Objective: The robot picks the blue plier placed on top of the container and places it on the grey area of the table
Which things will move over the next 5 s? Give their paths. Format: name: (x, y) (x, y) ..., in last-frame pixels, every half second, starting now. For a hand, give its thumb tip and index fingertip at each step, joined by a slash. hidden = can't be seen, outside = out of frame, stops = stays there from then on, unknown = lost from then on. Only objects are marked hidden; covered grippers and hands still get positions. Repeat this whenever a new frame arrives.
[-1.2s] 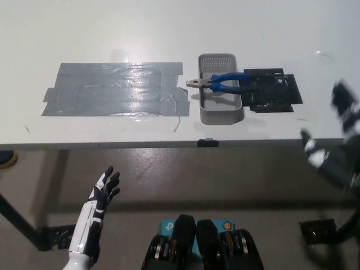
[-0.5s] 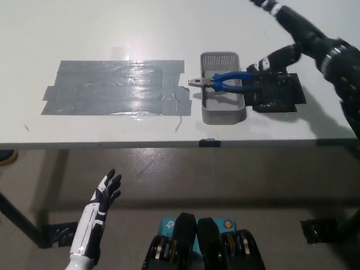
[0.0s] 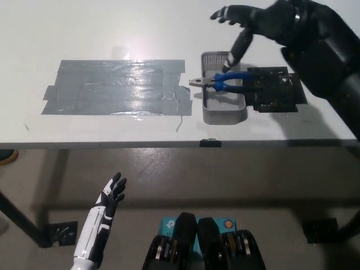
blue-handled pliers: (224, 83) (224, 83) (224, 83) (224, 83) (224, 83) (226, 83) (230, 81) (235, 61) (229, 33) (189, 29) (142, 55)
left robot hand: (112, 194)/(119, 173) (120, 203)/(120, 173) (115, 200)/(119, 172) (115, 200)/(119, 172) (115, 197)/(119, 169) (115, 193)/(119, 165) (114, 191)/(118, 162) (112, 190)/(117, 161) (111, 191)/(116, 163) (114, 198)/(119, 169) (120, 203)/(126, 174)
right robot hand: (224, 71)/(211, 18) (218, 91)/(208, 45) (217, 99)/(207, 54) (217, 100)/(205, 55) (224, 109)/(206, 70) (226, 107)/(211, 77) (227, 103)/(216, 80) (230, 83)/(219, 62) (225, 55)/(213, 38) (188, 52)/(174, 37) (143, 78)/(127, 65)

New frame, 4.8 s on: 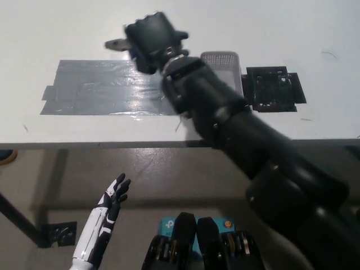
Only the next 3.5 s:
blue-handled pliers: (148, 44) (133, 70) (150, 119) (156, 118) stops
left robot hand: (118, 202)/(123, 174) (123, 205)/(130, 175) (127, 200)/(134, 168) (128, 195)/(134, 161) (128, 179)/(133, 146) (131, 170)/(136, 140) (127, 169)/(132, 140) (105, 174)/(113, 144)
right robot hand: (148, 67)/(133, 54) (134, 93)/(118, 83) (142, 109)/(134, 60) (142, 55)/(144, 0) outside (208, 61)/(243, 21) (234, 165)/(272, 109) (238, 200)/(270, 138)

